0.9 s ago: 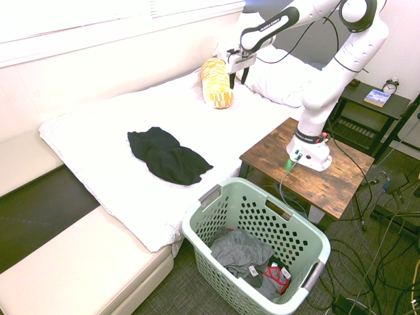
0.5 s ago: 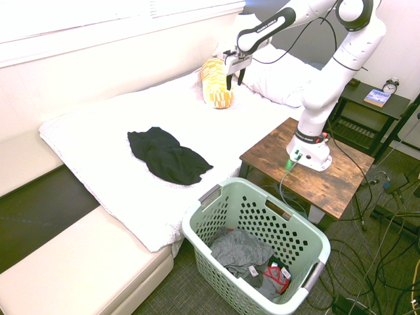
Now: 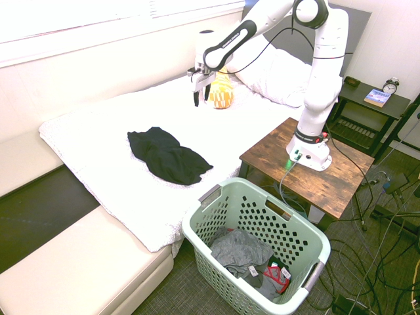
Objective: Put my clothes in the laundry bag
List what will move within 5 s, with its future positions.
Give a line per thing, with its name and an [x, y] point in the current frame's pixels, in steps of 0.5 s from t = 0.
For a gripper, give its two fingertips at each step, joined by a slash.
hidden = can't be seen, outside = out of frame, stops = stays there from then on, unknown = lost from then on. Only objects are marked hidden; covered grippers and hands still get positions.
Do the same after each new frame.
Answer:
black garment: [169, 157] [169, 157] [169, 157] [169, 158] [170, 158] [170, 157] [171, 157] [173, 160] [190, 175] [227, 208] [235, 229]
robot gripper: [197, 106]/[206, 100] [178, 137]/[186, 129] [174, 155]/[181, 146] [173, 164]/[180, 155] [175, 163]/[180, 158] [177, 161]/[180, 158] [179, 158]/[181, 156] [176, 154]/[178, 152] [197, 166]/[197, 163] [249, 188]/[248, 184] [240, 191]/[238, 180]

